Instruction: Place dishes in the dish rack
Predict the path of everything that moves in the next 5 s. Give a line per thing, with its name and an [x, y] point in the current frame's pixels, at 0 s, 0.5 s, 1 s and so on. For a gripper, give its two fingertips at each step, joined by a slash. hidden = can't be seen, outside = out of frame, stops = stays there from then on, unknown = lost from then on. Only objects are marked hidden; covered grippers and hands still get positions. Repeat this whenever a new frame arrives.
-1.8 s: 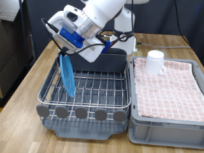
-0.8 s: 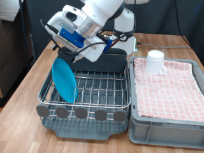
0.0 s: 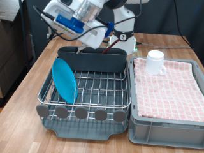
gripper: [51, 39]/[73, 51] [57, 34]/[80, 43] [86, 32]/[110, 36] [107, 32]/[131, 35] [125, 30]/[147, 30] [155, 31]/[175, 30] [169, 29]/[188, 29] [169, 32]/[187, 32] [166, 46]/[182, 45] [168, 51]/[184, 49] [172, 60]/[186, 56]

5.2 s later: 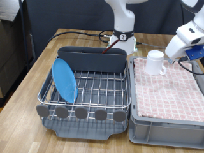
white mug: [155, 63] [155, 63] [155, 63] [155, 63] [155, 63] [157, 58] [159, 54] [161, 47] [156, 44] [148, 48] [143, 53]
gripper: [171, 62]/[185, 58] [167, 66]/[180, 61] [161, 71]/[174, 65] [158, 71]/[169, 67] [160, 70]/[163, 69] [161, 69]/[162, 68] [164, 63]/[165, 62] [167, 52]/[168, 52] [163, 50]/[164, 50] [153, 53]/[155, 53] [139, 54]/[141, 55]

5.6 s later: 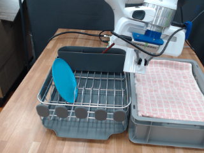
white mug: [135, 60] [129, 67] [122, 78] [122, 88] [122, 95] [121, 96] [121, 94] [120, 93] [123, 100] [123, 107] [122, 112]
gripper: [139, 65]/[141, 65] [132, 72]/[135, 73] [125, 84]/[127, 84] [124, 93]/[126, 93] [124, 100]/[126, 100] [124, 103]/[126, 104] [123, 100]/[125, 100] [122, 98]/[124, 98] [125, 105]/[128, 105] [125, 111]/[127, 111] [123, 117]/[126, 117]

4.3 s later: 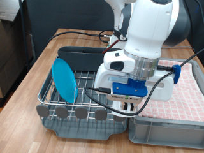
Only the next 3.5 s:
white mug: [124, 105] [122, 110] [121, 115] [120, 119] [118, 124] stops
gripper: [126, 109]/[128, 109] [124, 115]/[126, 115] [123, 118]/[125, 119] [123, 122]/[125, 122] [122, 125]/[125, 125] [114, 119]/[135, 122] [110, 101]/[140, 104] [114, 71]/[145, 75]

